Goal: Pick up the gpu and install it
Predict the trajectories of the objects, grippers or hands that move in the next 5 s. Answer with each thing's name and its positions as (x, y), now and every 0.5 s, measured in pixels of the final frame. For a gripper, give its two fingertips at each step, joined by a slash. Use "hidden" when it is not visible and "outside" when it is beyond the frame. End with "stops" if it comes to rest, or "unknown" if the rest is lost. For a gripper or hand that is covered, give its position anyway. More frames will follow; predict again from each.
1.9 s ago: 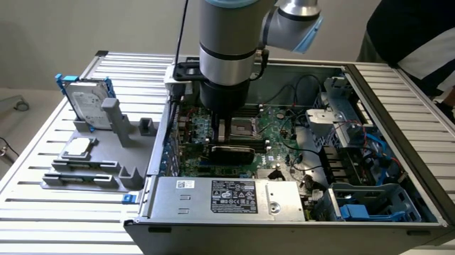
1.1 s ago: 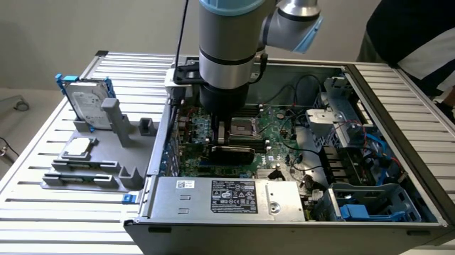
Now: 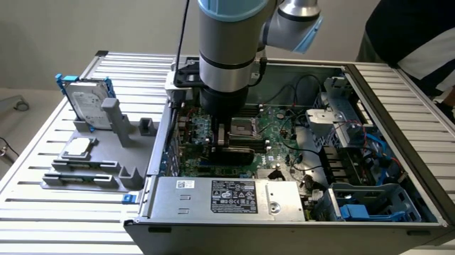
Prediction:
gripper: (219, 143)/(219, 144) (219, 144)/(219, 144) (219, 142)/(219, 142) (219, 139)/(219, 140) (214, 139)/(214, 139) (210, 137)/(210, 137) (205, 136)/(205, 136) (200, 136)/(200, 136) (196, 136)/(196, 136) stops

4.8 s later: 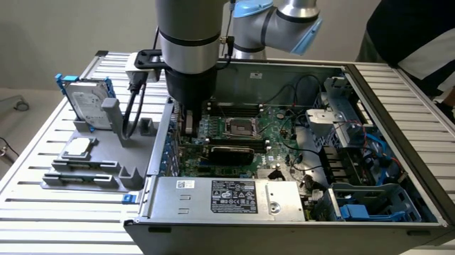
gripper: (193, 134)/(193, 134) (193, 134)/(193, 135) (192, 135)/(192, 136) (191, 136)/(191, 136) (190, 135)/(190, 135) (188, 135)/(188, 135) (187, 134)/(186, 134) (186, 134)/(186, 135) (184, 137)/(184, 137) (182, 138)/(182, 138) (179, 137)/(179, 138)

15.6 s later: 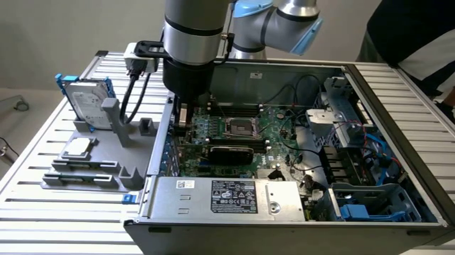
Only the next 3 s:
gripper: (181, 134)/(181, 134) (182, 132)/(182, 132) (187, 129)/(187, 129) (196, 127)/(196, 127) (206, 125)/(206, 125) (212, 123)/(213, 123) (213, 123)/(213, 123)

